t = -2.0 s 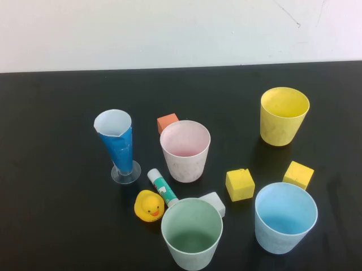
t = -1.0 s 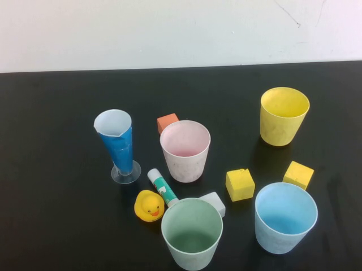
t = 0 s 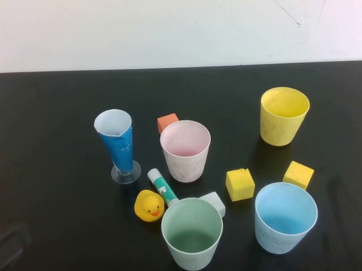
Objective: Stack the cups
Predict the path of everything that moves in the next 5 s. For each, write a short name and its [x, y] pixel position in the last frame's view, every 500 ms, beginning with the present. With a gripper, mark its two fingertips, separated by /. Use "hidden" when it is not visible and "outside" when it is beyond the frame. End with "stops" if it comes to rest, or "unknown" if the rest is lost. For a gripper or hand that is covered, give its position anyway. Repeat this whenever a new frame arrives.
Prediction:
green plastic cup: [192, 233] [192, 233] [192, 233] [183, 188] [174, 142] [178, 119] [189, 128] [183, 136] [184, 146] [186, 150] [186, 150]
robot's left gripper: [31, 235]/[31, 235] [116, 197]/[118, 199] [161, 210]/[182, 230] [182, 224]/[185, 227] [160, 178]/[161, 179] [180, 115]/[181, 115] [183, 119]/[183, 119] [173, 131]/[174, 131] [165, 127]/[184, 134] [150, 76]/[152, 76] [61, 177]/[61, 177]

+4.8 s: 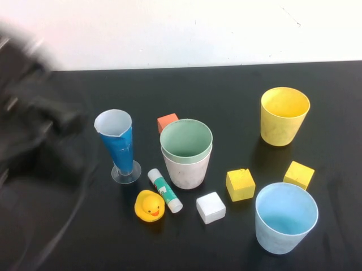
yellow plastic cup: [283, 116] [283, 116] [283, 116] [283, 112] [280, 93] [297, 143] [308, 185] [293, 197] [278, 140] [244, 87] [200, 112]
light blue plastic cup: [284, 218] [284, 218] [284, 218] [284, 218] [284, 218] [284, 218] [285, 217] [285, 215] [269, 151] [232, 97] [195, 122]
robot's left gripper: [91, 122]/[91, 122] [50, 218]/[51, 218] [50, 225]/[50, 225] [49, 239]/[49, 239] [47, 244]/[47, 244] [44, 248]/[44, 248] [40, 253]/[40, 253] [37, 261]/[37, 261] [33, 268]/[33, 268] stops
robot's right gripper: outside outside [351, 126]/[355, 121] [286, 95]/[308, 80] [279, 97]/[281, 95] [312, 109]/[314, 106] [295, 174]/[297, 171] [278, 202]/[288, 184] [281, 145]/[283, 142] [220, 76]/[222, 73] [198, 111]/[203, 104]

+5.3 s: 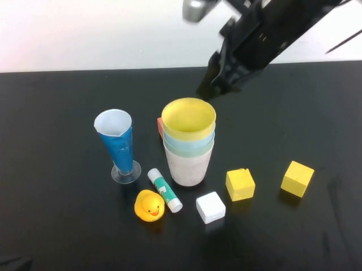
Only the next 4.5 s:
robot's left gripper: [29, 267]/[29, 267] outside outside outside outside outside outside outside outside outside
robot's right gripper: [201, 94]/[207, 86] [286, 87]/[288, 84] outside outside outside outside outside stops

